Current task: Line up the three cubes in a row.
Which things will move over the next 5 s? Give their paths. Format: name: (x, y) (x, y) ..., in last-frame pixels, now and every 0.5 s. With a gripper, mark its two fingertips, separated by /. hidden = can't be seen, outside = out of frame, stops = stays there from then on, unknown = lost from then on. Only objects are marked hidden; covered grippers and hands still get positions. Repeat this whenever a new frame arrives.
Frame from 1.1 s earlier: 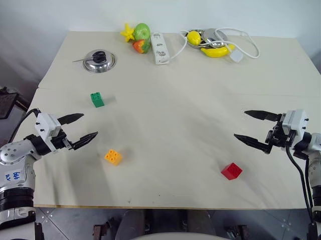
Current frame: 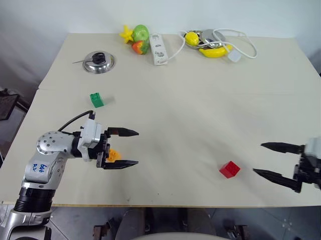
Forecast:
red cube: (230, 170) (232, 166) (232, 160) (224, 143) (212, 135) (199, 126) (200, 126) (203, 127) stops
green cube: (97, 100) (100, 99) (101, 98) (97, 99) (95, 100) (93, 101) (96, 100) (99, 98) (100, 98) (104, 97) (125, 101)
left gripper: (139, 134)/(138, 162) (138, 135)/(138, 163) (137, 134)/(139, 161) (130, 132)/(134, 158) (121, 128)/(128, 154) (112, 125)/(122, 150) (24, 136)/(52, 137) (58, 112)/(81, 112) (86, 96)/(105, 95) (97, 96)/(114, 96) (121, 97)/(129, 103)
right gripper: (260, 145)/(253, 169) (245, 152)/(237, 170) (238, 158)/(231, 169) (228, 135)/(226, 150) (214, 121)/(214, 139) (200, 106)/(202, 128) (226, 113)/(217, 137) (225, 119)/(214, 140) (215, 119)/(205, 143) (212, 119)/(203, 143) (224, 125)/(213, 148)

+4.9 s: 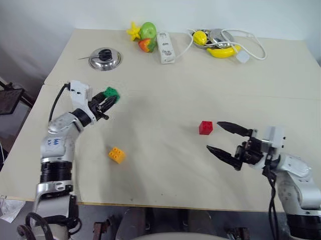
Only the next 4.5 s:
red cube: (206, 127) (204, 127) (206, 127) (206, 127) (198, 125) (204, 127) stops
green cube: (112, 95) (166, 119) (172, 124) (170, 124) (161, 124) (167, 124) stops
orange cube: (117, 155) (116, 155) (117, 154) (117, 154) (110, 157) (115, 155) (114, 155) (113, 149) (126, 133) (139, 121)
left gripper: (107, 92)/(116, 96) (166, 112)/(167, 125) (172, 117)/(173, 127) (173, 113)/(172, 128) (114, 93)/(118, 116) (75, 136)/(88, 154) (94, 145)/(111, 158) (108, 147)/(120, 153) (123, 132)/(131, 139) (137, 119)/(141, 128)
right gripper: (217, 122)/(206, 146) (250, 133)/(237, 156) (260, 141)/(246, 164) (244, 140)/(233, 165) (222, 127)/(216, 153) (200, 133)/(200, 165) (207, 139)/(208, 170) (212, 141)/(211, 170) (222, 140)/(217, 168) (233, 139)/(223, 166)

